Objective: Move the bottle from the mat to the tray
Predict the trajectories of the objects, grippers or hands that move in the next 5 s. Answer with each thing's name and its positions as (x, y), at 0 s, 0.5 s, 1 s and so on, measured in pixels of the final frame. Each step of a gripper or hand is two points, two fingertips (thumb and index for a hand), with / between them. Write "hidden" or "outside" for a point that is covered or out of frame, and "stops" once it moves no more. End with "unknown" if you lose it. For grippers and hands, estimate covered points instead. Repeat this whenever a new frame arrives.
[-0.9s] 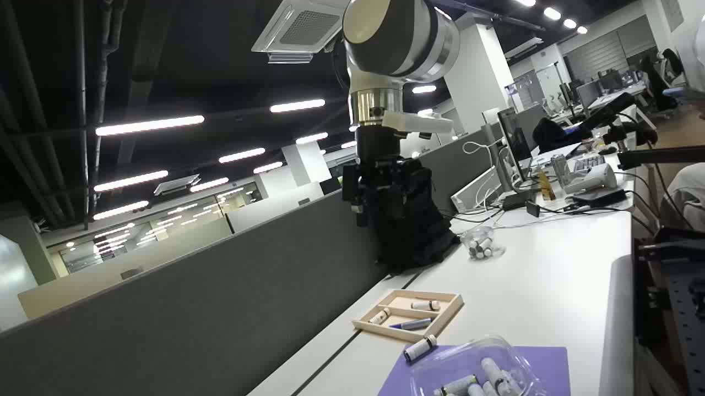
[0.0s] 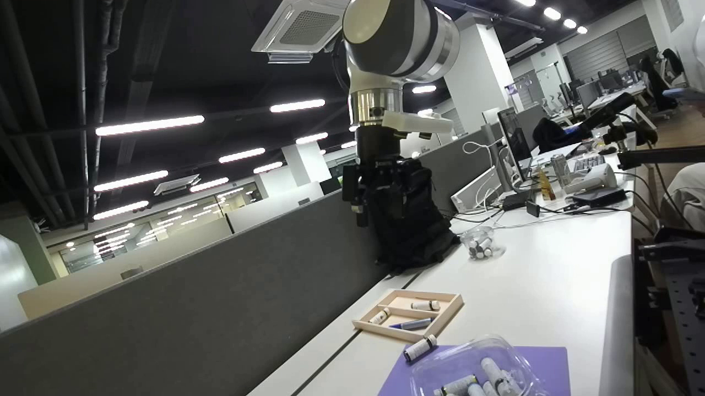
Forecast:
operator's hand: outside (682, 111)/(673, 122) (668, 130)/(660, 142) outside outside outside outside (665, 111)/(660, 124) (659, 115)/(654, 130) (663, 110)/(659, 124) (660, 105)/(657, 119)
gripper: (396, 217)/(364, 225) (393, 220)/(363, 229) (375, 256)/(360, 276) (369, 294)/(366, 311) (365, 289)/(369, 309) (383, 298)/(393, 321) (408, 315)/(416, 338) (412, 321)/(423, 344) (407, 332)/(421, 352) (399, 342)/(416, 361) (401, 351)/(414, 363)

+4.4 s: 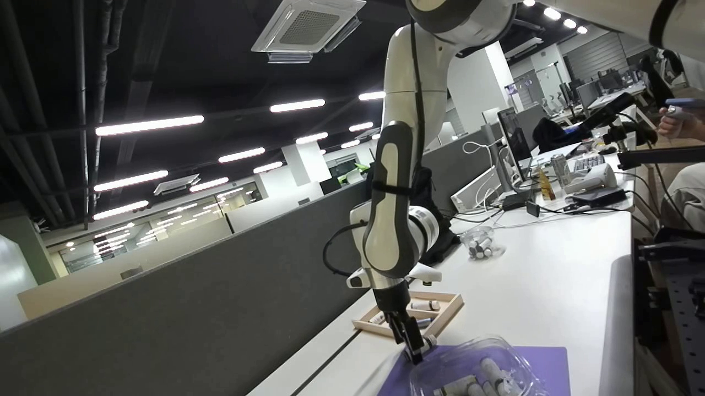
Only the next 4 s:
small white bottle with dark cap: (420, 349) (419, 346) (418, 343) (416, 338) (412, 329) (408, 321) (414, 322) stops
operator's hand: (663, 111)/(660, 125) (661, 106)/(658, 120) (658, 101)/(656, 115) (655, 100)/(652, 115) (652, 108)/(646, 123) (648, 116)/(640, 130) (647, 112)/(642, 125) (654, 89)/(653, 102) (674, 66)/(669, 80)
gripper: (401, 341)/(418, 360) (398, 349)/(413, 363) (412, 351)/(417, 356) (403, 338)/(408, 342) (394, 320)/(398, 324) (400, 322)/(405, 325) (401, 324)/(408, 328) (392, 314)/(407, 323) (381, 290)/(394, 302)

